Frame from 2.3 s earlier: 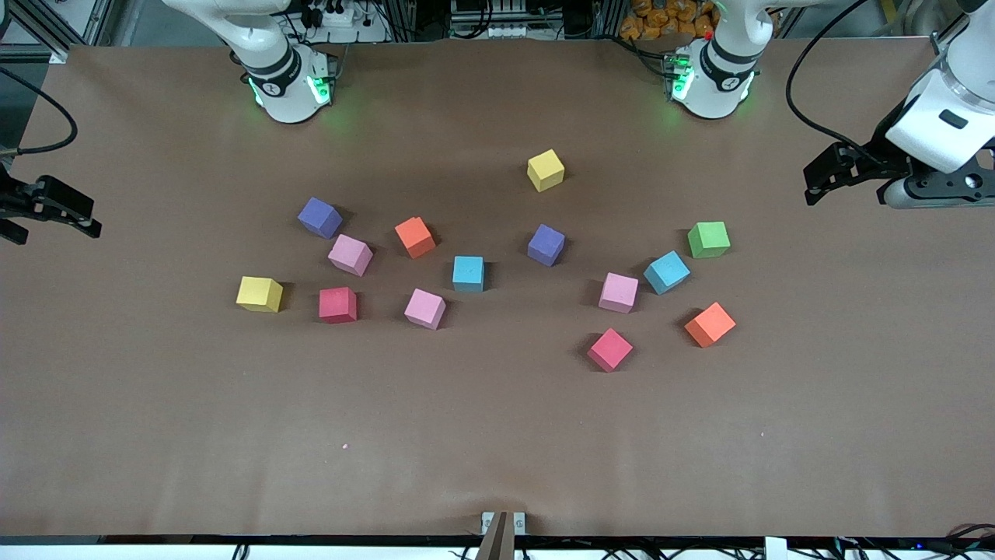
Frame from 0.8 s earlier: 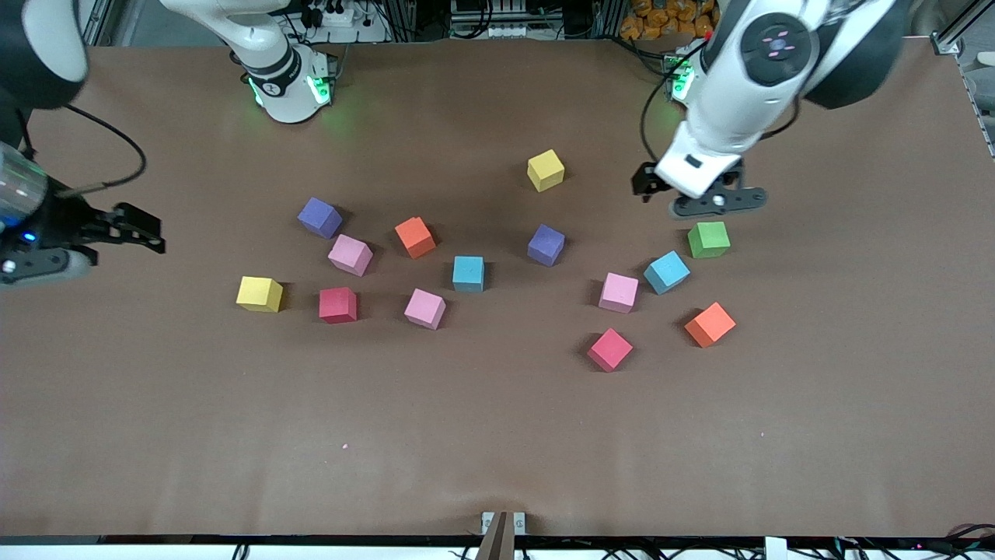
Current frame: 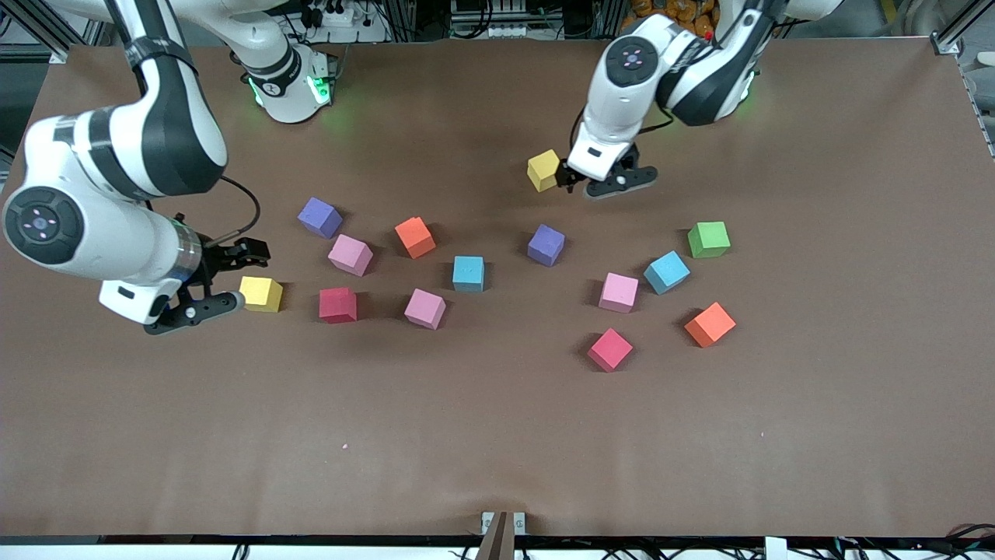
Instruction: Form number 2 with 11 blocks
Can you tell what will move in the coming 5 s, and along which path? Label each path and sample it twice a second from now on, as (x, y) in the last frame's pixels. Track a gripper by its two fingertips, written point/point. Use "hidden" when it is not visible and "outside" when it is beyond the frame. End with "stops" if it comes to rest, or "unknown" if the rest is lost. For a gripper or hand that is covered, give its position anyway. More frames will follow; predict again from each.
robot's left gripper: (571, 190)/(612, 179) (543, 186)/(580, 173) (530, 185)/(565, 170) (527, 184)/(561, 169) (530, 181)/(563, 167) (531, 181)/(564, 166) (533, 182)/(566, 166) (532, 182)/(566, 167) (528, 182)/(562, 167) (522, 172)/(549, 162) (515, 170)/(538, 166)
robot's right gripper: (211, 278)/(262, 262) (231, 287)/(279, 272) (270, 305)/(313, 289) (290, 312)/(332, 296) (303, 318)/(344, 302) (309, 318)/(348, 302) stops

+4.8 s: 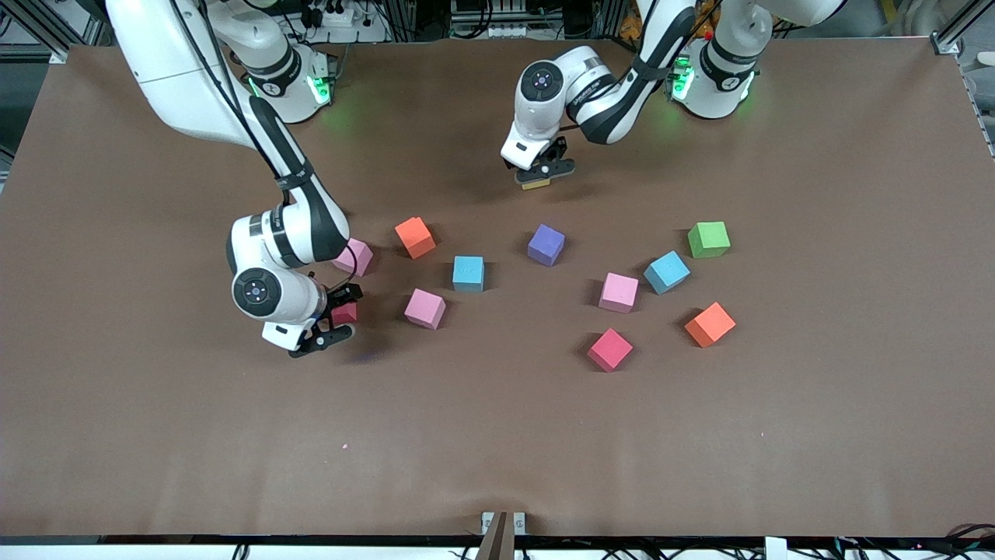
yellow cube: (533, 171) (518, 173) (509, 173) stops
red cube: (337, 305) (337, 306) (335, 308) (337, 307) (344, 299) (352, 291) hidden hidden hidden (463, 185) (466, 177)
robot's left gripper: (520, 169)/(543, 164) (500, 170)/(523, 167) (496, 168)/(519, 168) (497, 167)/(520, 168) (487, 171)/(521, 171) (498, 196)/(537, 191) (530, 244)/(569, 231) (545, 261)/(575, 236) (543, 262)/(570, 234) stops
robot's right gripper: (315, 313)/(352, 298) (315, 313)/(352, 299) (322, 312)/(346, 303) (320, 313)/(344, 304) (321, 310)/(345, 300) (344, 299)/(366, 285) (365, 292)/(379, 269) (425, 254)/(429, 228) (451, 224)/(451, 200) (464, 195)/(465, 172) (467, 188)/(469, 166)

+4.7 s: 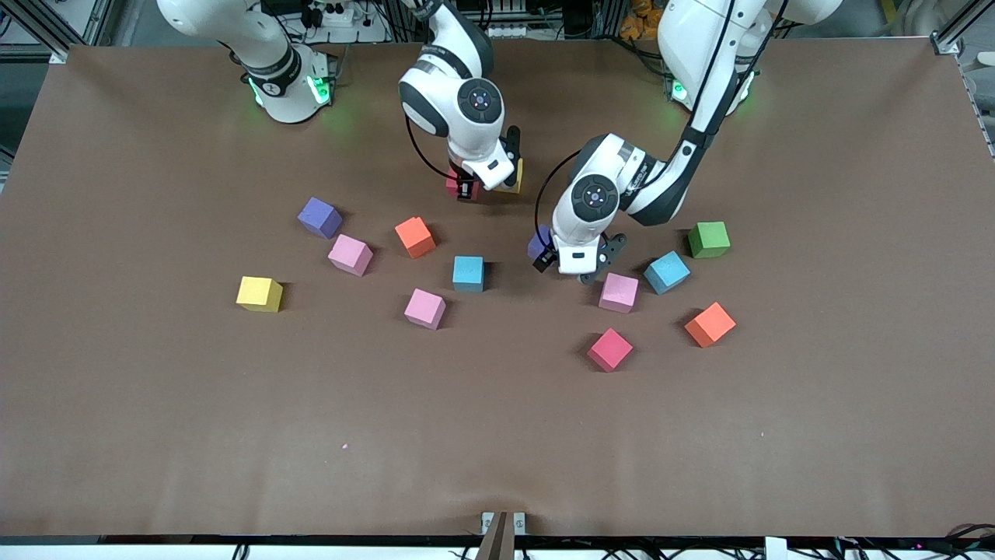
red cube: (462, 182) (468, 175) (474, 168) stops
purple cube: (546, 244) (545, 247) (544, 250) (567, 268) (586, 280) (589, 268) (590, 263) (589, 258) (572, 244) (557, 233) (552, 215)
robot's left gripper: (545, 263)/(570, 234) (537, 262)/(560, 233) (537, 260)/(554, 237) (561, 277)/(572, 258) (584, 291)/(592, 270) (588, 282)/(595, 259) (593, 278)/(598, 254) (590, 271)/(593, 246) (573, 258)/(574, 234) (557, 246)/(558, 223) (551, 226)/(552, 204)
robot's right gripper: (462, 193)/(464, 170) (473, 184)/(474, 162) (475, 179)/(476, 157) (479, 179)/(480, 158) (480, 181)/(481, 160) (481, 186)/(483, 154) (479, 180)/(481, 144) (461, 203)/(469, 166) (446, 261)/(456, 222) (458, 283)/(464, 244) (469, 285)/(474, 248)

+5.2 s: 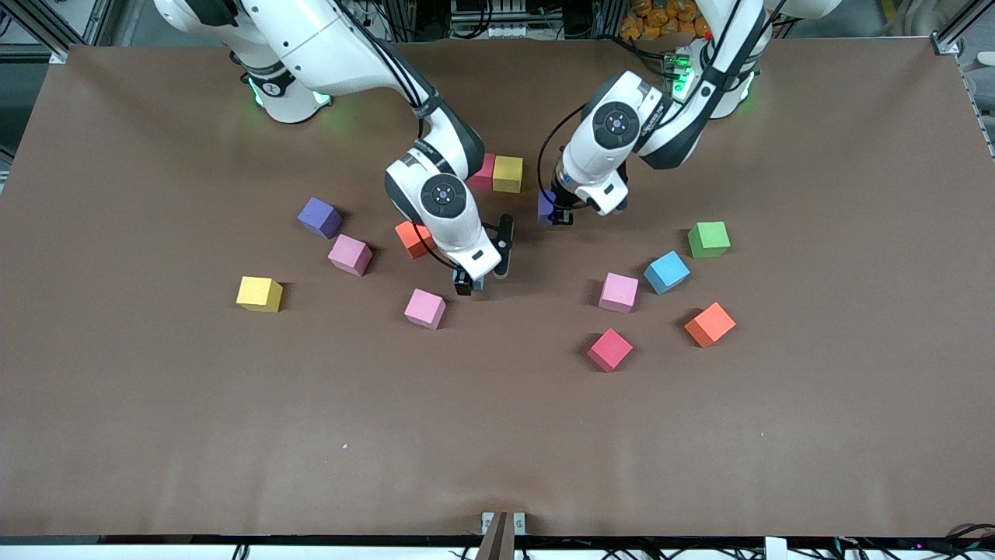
purple cube: (552, 207) (544, 196) (538, 188) (540, 188) (536, 182) stops
robot's left gripper: (553, 218)/(552, 196) (546, 201)/(544, 180) (539, 199)/(538, 179) (541, 198)/(540, 178) (535, 191)/(536, 172) (536, 190)/(536, 170) (536, 190)/(535, 170) (533, 188)/(533, 168) (532, 188)/(532, 162) (533, 189)/(533, 155) (544, 186)/(546, 151)
robot's right gripper: (469, 287)/(473, 250) (467, 288)/(471, 259) (465, 287)/(472, 264) (460, 287)/(476, 268) (463, 284)/(485, 270) (456, 286)/(480, 276) (453, 282)/(478, 274) (454, 280)/(478, 273) (454, 280)/(479, 273) (459, 275)/(484, 269) (462, 272)/(487, 268)

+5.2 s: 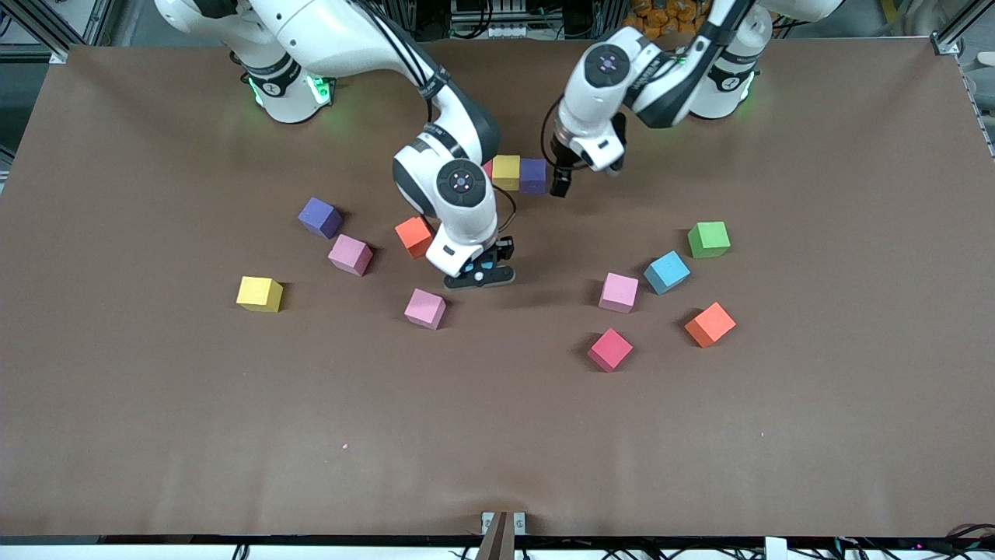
light blue cube: (479, 264) (509, 234) (533, 208) (533, 205) stops
robot's left gripper: (555, 194)/(559, 158) (610, 248)/(618, 209) (621, 298)/(629, 258) (623, 303)/(630, 263) (622, 303)/(628, 263) (621, 304)/(628, 264) (620, 307)/(626, 267) stops
robot's right gripper: (467, 267)/(492, 263) (496, 239)/(521, 238) (521, 209)/(545, 209) (522, 205)/(546, 205) (522, 203)/(545, 202) (522, 203)/(546, 202) (522, 203)/(545, 202) (522, 203)/(545, 202) (521, 203)/(544, 202) (521, 203)/(544, 202) (510, 201)/(547, 200)

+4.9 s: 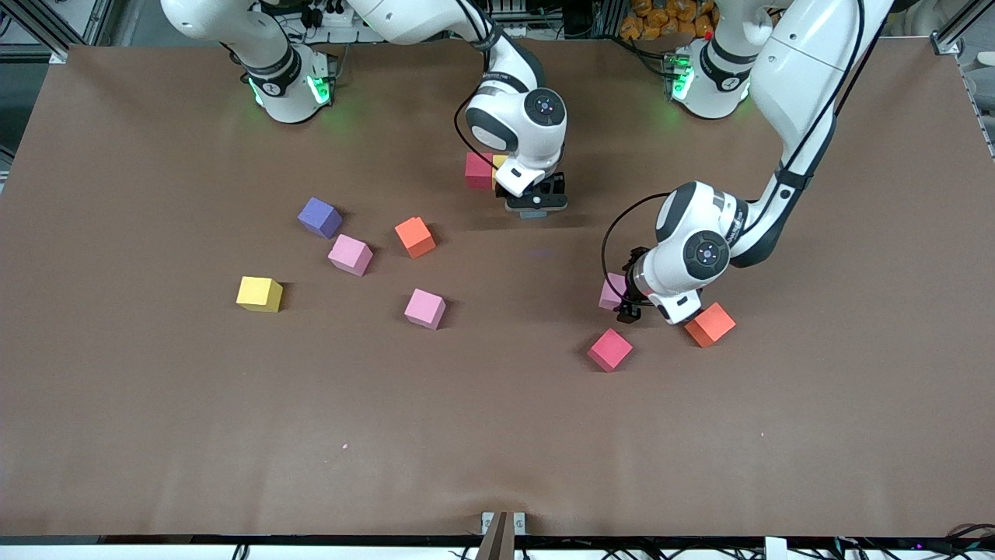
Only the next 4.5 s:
light pink cube: (619, 292) (619, 292) (619, 292) (616, 294) (602, 294) (580, 282) (558, 270) (546, 259) (542, 248) (541, 241)
robot's left gripper: (619, 310)/(625, 272) (620, 310)/(628, 277) (620, 309)/(627, 280) (618, 308)/(624, 285) (605, 306)/(612, 285) (577, 297)/(589, 278) (551, 280)/(570, 267) (533, 262)/(554, 254) (533, 250)/(555, 247) (531, 241)/(553, 239)
robot's right gripper: (509, 201)/(546, 200) (511, 203)/(550, 202) (496, 221)/(537, 224) (440, 272)/(481, 282) (400, 300)/(440, 311) (408, 302)/(447, 313) stops

